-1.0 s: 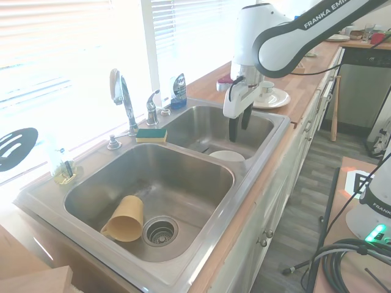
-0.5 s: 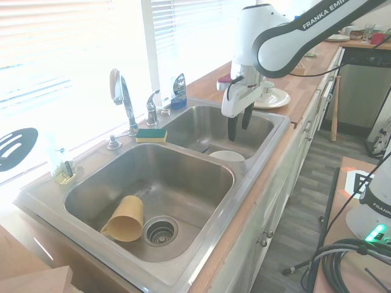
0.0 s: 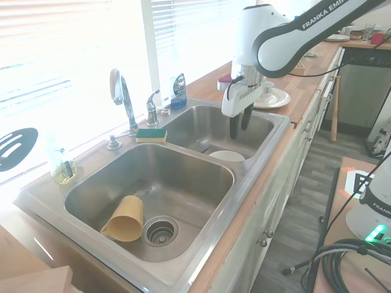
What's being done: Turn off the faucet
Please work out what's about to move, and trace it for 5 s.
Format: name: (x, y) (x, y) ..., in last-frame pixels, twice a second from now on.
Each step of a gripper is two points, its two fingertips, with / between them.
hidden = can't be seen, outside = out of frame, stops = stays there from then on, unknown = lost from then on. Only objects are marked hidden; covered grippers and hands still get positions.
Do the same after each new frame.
robot gripper: (233, 140)/(243, 130) (230, 134)/(236, 129) (194, 118)/(196, 117) (161, 93)/(162, 92) (153, 89)/(155, 88) (152, 93)/(154, 93) (156, 98)/(158, 98) (163, 97)/(164, 97) (174, 98)/(176, 97) (201, 111)/(203, 110) (228, 124)/(230, 123)

